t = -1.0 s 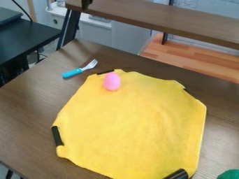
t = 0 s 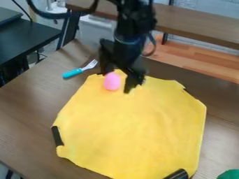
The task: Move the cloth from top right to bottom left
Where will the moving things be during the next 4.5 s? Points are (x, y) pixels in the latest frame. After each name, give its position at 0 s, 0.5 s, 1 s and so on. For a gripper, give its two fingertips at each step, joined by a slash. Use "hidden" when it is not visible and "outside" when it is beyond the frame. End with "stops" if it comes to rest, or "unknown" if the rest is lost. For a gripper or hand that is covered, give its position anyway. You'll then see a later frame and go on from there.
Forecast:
yellow cloth: (131, 125) (131, 125) (131, 125) (131, 125) (131, 125) (125, 124) (114, 119) (107, 108) (100, 99) (97, 90)
black robot gripper: (103, 75)/(126, 93) (126, 108)/(148, 132) (142, 137)/(164, 166) (148, 155)/(163, 171) (153, 172)/(162, 177) (142, 172)/(148, 171) (109, 134)/(116, 132) (82, 95)/(89, 94) (73, 73)/(80, 72) (74, 57)/(80, 56)

